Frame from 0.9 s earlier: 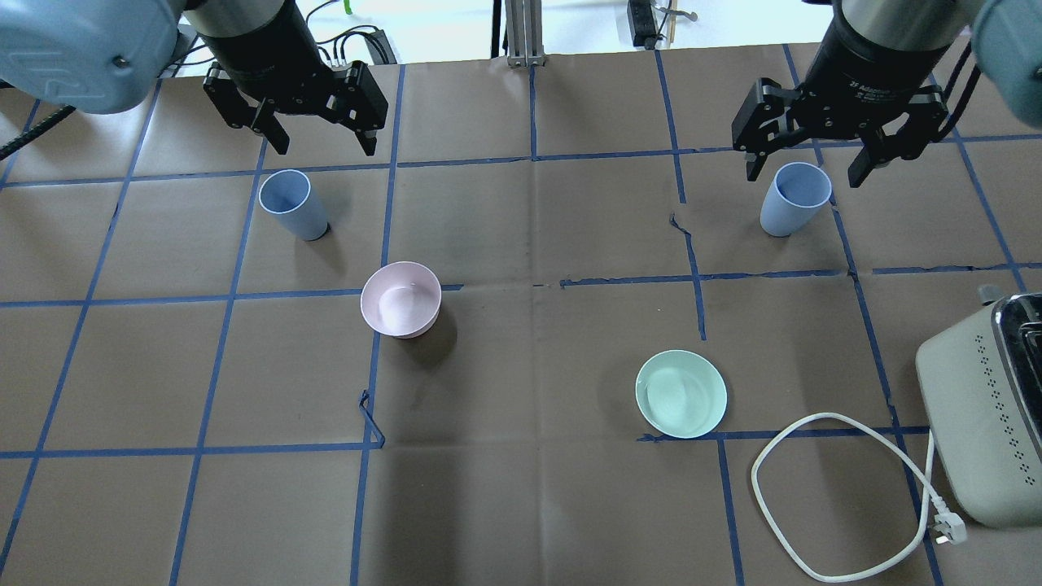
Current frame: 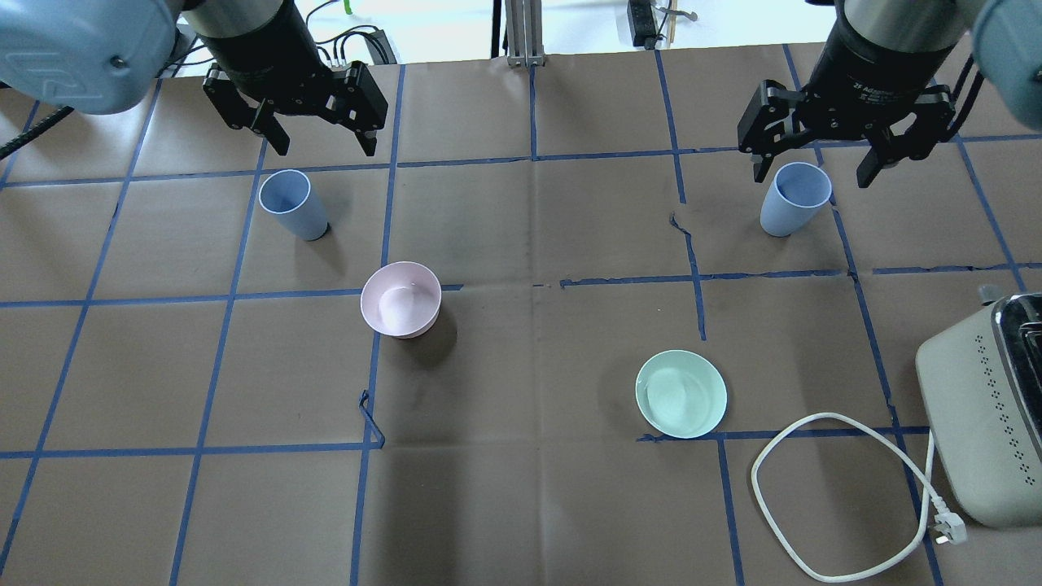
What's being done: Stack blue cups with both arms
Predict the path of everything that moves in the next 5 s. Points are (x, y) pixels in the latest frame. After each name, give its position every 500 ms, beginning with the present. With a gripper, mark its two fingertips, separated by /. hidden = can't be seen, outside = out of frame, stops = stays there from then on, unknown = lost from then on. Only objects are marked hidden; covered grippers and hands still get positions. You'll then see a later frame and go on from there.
blue cup: (295, 205) (295, 205) (295, 205) (295, 205) (295, 205) (295, 205) (308, 195) (378, 176) (478, 169) (503, 175) (528, 180)
blue cup: (795, 199) (795, 199) (795, 199) (795, 199) (795, 199) (795, 199) (795, 199) (795, 199) (804, 185) (834, 144) (864, 103)
robot's left gripper: (290, 150)/(370, 150) (273, 165)/(348, 162) (271, 170)/(335, 169) (275, 176)/(334, 176) (283, 195)/(338, 194) (294, 206)/(337, 205) (315, 198)/(319, 198) (397, 163)/(399, 163) (522, 168)/(524, 168) (553, 183)/(555, 183) (537, 185)/(552, 187)
robot's right gripper: (761, 175)/(855, 181) (760, 177)/(854, 182) (766, 175)/(859, 179) (850, 131)/(935, 131) (837, 134)/(908, 130) (815, 172)/(877, 169) (801, 201)/(861, 198) (801, 204)/(854, 203) (819, 196)/(836, 196) (849, 149)/(852, 149) (903, 89)/(907, 89)

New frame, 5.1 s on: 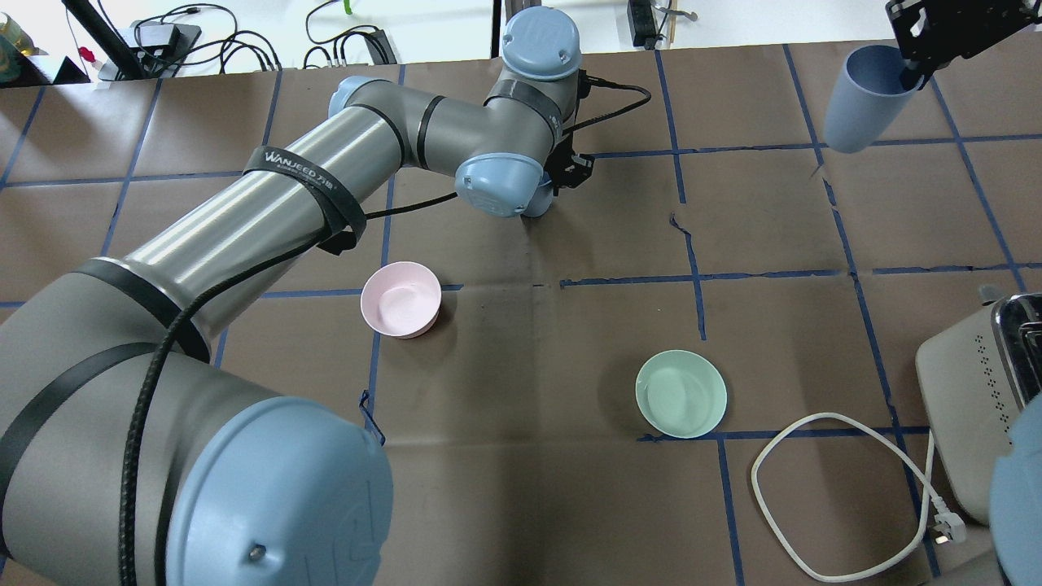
blue cup: (868, 98) (823, 100) (755, 101) (659, 106) (565, 122) (529, 139) (524, 148) (524, 150) (529, 156) stops
robot's left gripper: (535, 184)/(554, 188) (515, 157)/(575, 167) (440, 116)/(511, 121) (339, 137)/(418, 135) (275, 180)/(358, 177) (267, 181)/(350, 178) (264, 180)/(347, 177) (264, 177)/(348, 173) (280, 182)/(363, 180) (292, 168)/(374, 168) (276, 147)/(360, 144)
robot's right gripper: (906, 86)/(910, 86) (874, 85)/(878, 85) (797, 92)/(800, 92) (682, 98)/(686, 99) (589, 119)/(592, 119) (552, 136)/(555, 137) (550, 145)/(553, 146) (550, 147)/(553, 148) (542, 137)/(566, 143) (581, 86)/(646, 102) (704, 100)/(787, 108)

